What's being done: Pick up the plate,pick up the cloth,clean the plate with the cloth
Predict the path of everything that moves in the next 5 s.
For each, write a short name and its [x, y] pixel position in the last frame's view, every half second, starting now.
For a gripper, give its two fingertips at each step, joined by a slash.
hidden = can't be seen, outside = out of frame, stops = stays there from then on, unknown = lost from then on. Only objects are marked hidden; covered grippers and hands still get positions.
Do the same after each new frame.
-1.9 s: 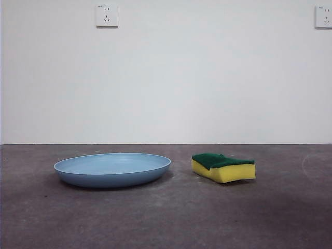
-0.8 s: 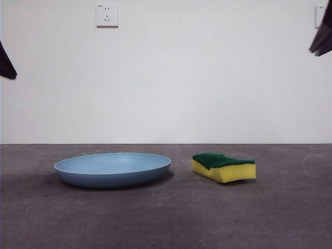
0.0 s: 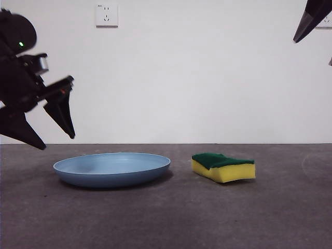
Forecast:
blue plate: [112, 170] [112, 170] [113, 169] [112, 157] [98, 115] [93, 98] [94, 103] [135, 152] [168, 147] [178, 143] [187, 126]
yellow and green sponge: [224, 168] [224, 168] [224, 168] [224, 168] [224, 168] [223, 169] [223, 169] [202, 132] [165, 143] [190, 138] [166, 122]
left gripper: [44, 148]/[73, 137] [56, 172]/[83, 163] [61, 169]/[75, 167] [66, 153]/[70, 152] [53, 102]/[57, 101] [48, 81]/[52, 80] [49, 84]/[53, 84] [88, 134]/[91, 133] [118, 133]/[121, 132] [125, 130]/[128, 129] [131, 119]/[134, 117]
right gripper: [295, 42]/[329, 64] [295, 42]/[329, 64] [293, 41]/[327, 63] [276, 51]/[308, 71] [229, 115]/[258, 123] [214, 157]/[233, 158] [223, 165]/[230, 166] [205, 127]/[210, 128] [168, 138]/[173, 139] [190, 138]/[195, 139] [164, 122]/[169, 123]

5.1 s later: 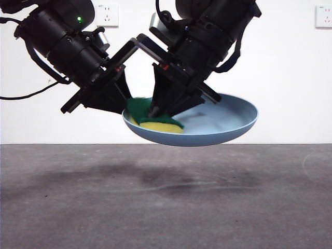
blue plate: [190, 120] [183, 134] [182, 131] [127, 147] [112, 163] [115, 169] stops
yellow and green sponge: [153, 118] [229, 136] [155, 108] [188, 88] [223, 45] [233, 82] [231, 156] [234, 167] stops
left gripper: [133, 116]/[136, 114] [130, 126]/[133, 125] [127, 129]/[130, 128] [80, 137]/[84, 136] [62, 159]/[74, 158] [74, 122]/[105, 111] [68, 35]/[108, 13] [54, 29]/[95, 5] [54, 24]/[60, 20] [39, 38]/[42, 35] [28, 51]/[32, 48]
right gripper: [150, 117]/[156, 119] [227, 137]/[232, 137] [158, 107]/[164, 109] [191, 84]/[196, 86] [225, 41]/[230, 42] [234, 78]/[239, 79] [226, 153]/[240, 152] [216, 142]/[249, 143] [248, 42]/[254, 43] [291, 8]/[294, 10] [310, 9]/[312, 11]

